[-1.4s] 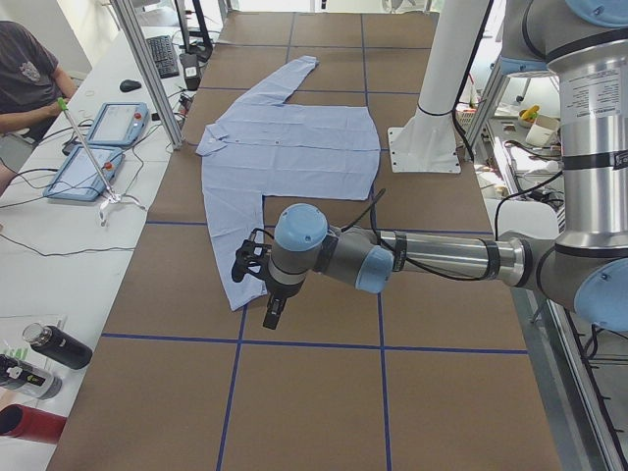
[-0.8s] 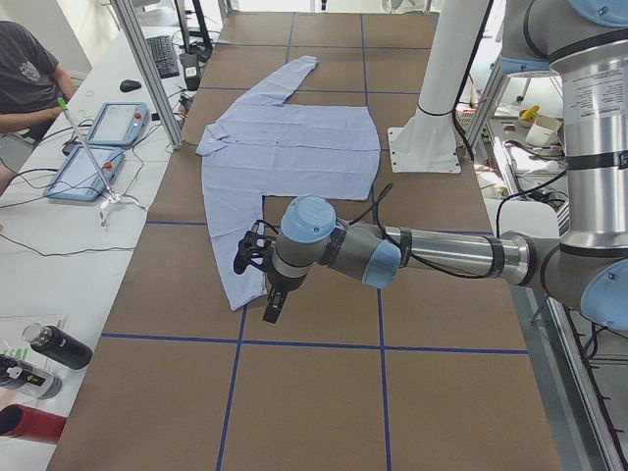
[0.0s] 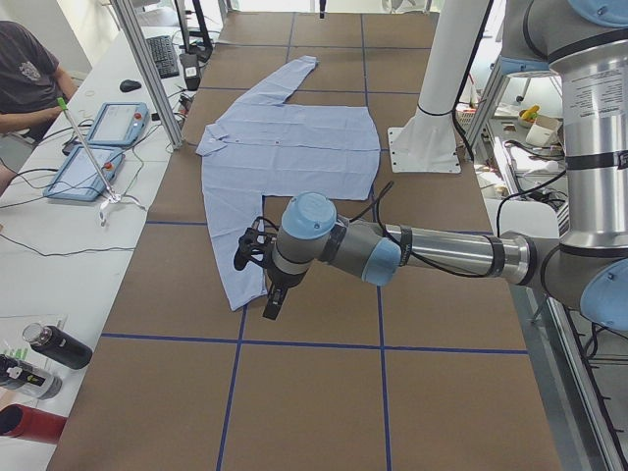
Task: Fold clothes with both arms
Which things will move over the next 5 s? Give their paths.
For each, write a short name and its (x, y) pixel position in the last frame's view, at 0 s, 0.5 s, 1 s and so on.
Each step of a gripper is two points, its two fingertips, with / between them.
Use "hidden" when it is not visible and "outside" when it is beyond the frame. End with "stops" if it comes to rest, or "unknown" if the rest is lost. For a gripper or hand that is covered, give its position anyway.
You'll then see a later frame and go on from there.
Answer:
robot's left gripper: (269, 313)/(281, 280) (268, 307)/(280, 274) (267, 303)/(280, 271) (267, 303)/(280, 270) (267, 302)/(280, 270) (267, 301)/(280, 269) (266, 298)/(280, 266) (266, 295)/(280, 263) (266, 294)/(280, 262) (266, 292)/(280, 260) (266, 287)/(280, 255)
robot's right gripper: (322, 18)/(323, 11) (309, 29)/(313, 22) (303, 46)/(310, 41) (307, 53)/(314, 48) (311, 56)/(318, 51) (312, 61)/(319, 56) (314, 62)/(316, 60) (312, 59)/(312, 59) (290, 67)/(291, 67) (271, 88)/(271, 87) (262, 108)/(262, 108)

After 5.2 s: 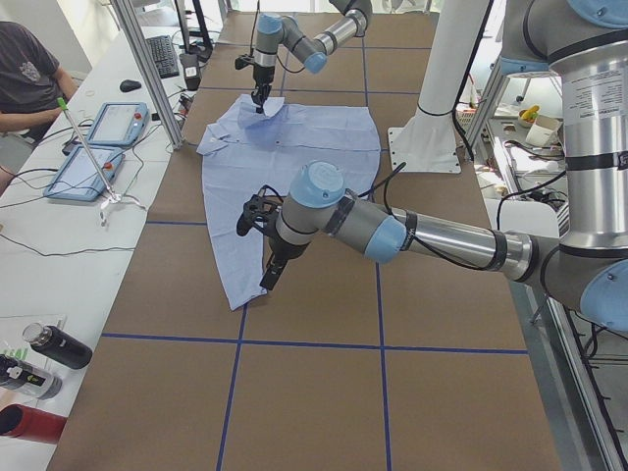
light blue shirt: (278, 166) (278, 166) (278, 167) (278, 167) (278, 167) (278, 167) (278, 167) (278, 166) (280, 161) (282, 156) (285, 151)
robot's left gripper: (266, 284)/(280, 253) (265, 281)/(280, 250) (252, 257)/(264, 228) (237, 254)/(246, 228) (242, 289)/(245, 262) (258, 300)/(258, 276) (261, 299)/(260, 283) (259, 286)/(259, 286) (242, 229)/(242, 228) (244, 160)/(244, 160) (259, 121)/(259, 121)
robot's right gripper: (260, 113)/(260, 112) (258, 121)/(260, 119) (255, 122)/(264, 116) (254, 98)/(266, 92) (255, 85)/(268, 80) (255, 84)/(268, 78) (254, 81)/(266, 76) (252, 79)/(265, 73) (253, 73)/(266, 68) (261, 68)/(273, 63) (265, 61)/(277, 56)

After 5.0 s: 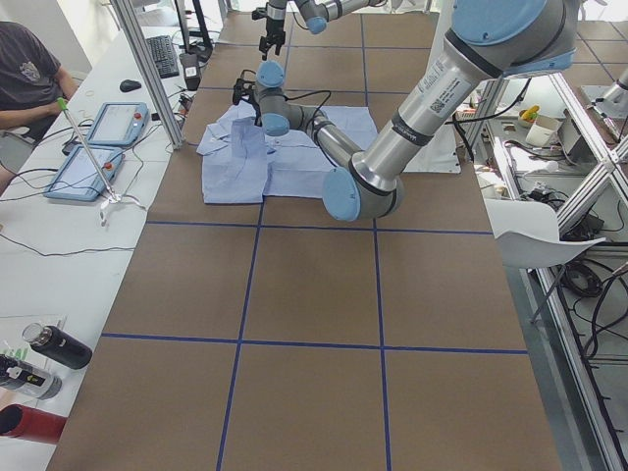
robot's left gripper: (260, 119)/(260, 119) (264, 104)/(264, 103) (270, 99)/(270, 98) (275, 95)/(275, 94) (275, 98)/(276, 90) (281, 93)/(284, 74) (287, 102)/(291, 81) (285, 108)/(288, 87) stops
robot's right gripper: (265, 60)/(277, 55) (266, 57)/(278, 51) (270, 55)/(281, 50) (272, 54)/(284, 49) (272, 53)/(284, 48) (288, 53)/(299, 49) (320, 77)/(334, 75) (344, 92)/(359, 89) (351, 103)/(365, 100) (355, 107)/(368, 104) (358, 109)/(370, 105)

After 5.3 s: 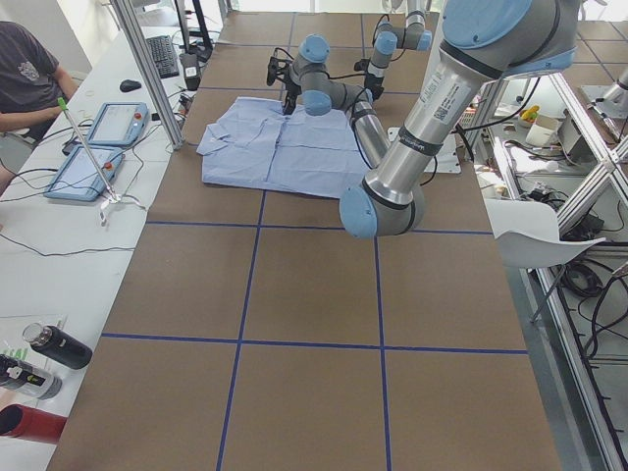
robot's left gripper: (285, 112)/(288, 91) (285, 115)/(289, 94) (316, 149)/(316, 128) (356, 182)/(351, 164) (366, 193)/(361, 178) (364, 197)/(360, 184) (366, 198)/(362, 187) (368, 198)/(365, 188) (367, 193)/(366, 192) (369, 182)/(369, 182) (382, 163)/(382, 162)
robot's right gripper: (360, 110)/(369, 107) (365, 108)/(365, 108) (365, 103)/(365, 103) (365, 102)/(366, 102) (366, 102)/(366, 102) (366, 101)/(366, 101) (366, 101)/(366, 101) (366, 101)/(366, 101) (366, 100)/(366, 100) (366, 99)/(366, 99) (369, 88)/(369, 88)

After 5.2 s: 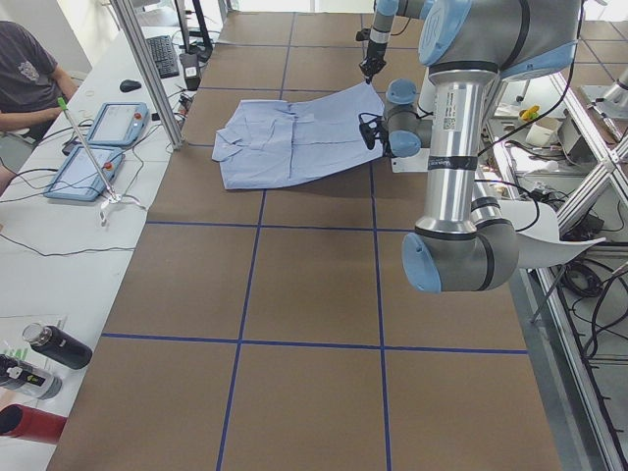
light blue shirt: (295, 138) (285, 140) (278, 140) (271, 139) (265, 138) (265, 138) (264, 140) stops
robot's left gripper: (384, 156)/(384, 156) (352, 134)/(352, 134) (309, 131)/(309, 131) (284, 133)/(284, 133) (251, 149)/(251, 149) (232, 161)/(232, 161) (225, 170)/(225, 170) (225, 176)/(225, 175) (227, 176)/(222, 162) (231, 171)/(226, 156) (233, 171)/(229, 156)
robot's right gripper: (368, 83)/(369, 83) (343, 74)/(343, 74) (306, 57)/(307, 57) (280, 53)/(281, 54) (262, 69)/(263, 69) (252, 81)/(252, 81) (246, 89)/(247, 90) (244, 91)/(246, 91) (237, 83)/(255, 89) (274, 89)/(293, 93) (292, 99)/(310, 101)

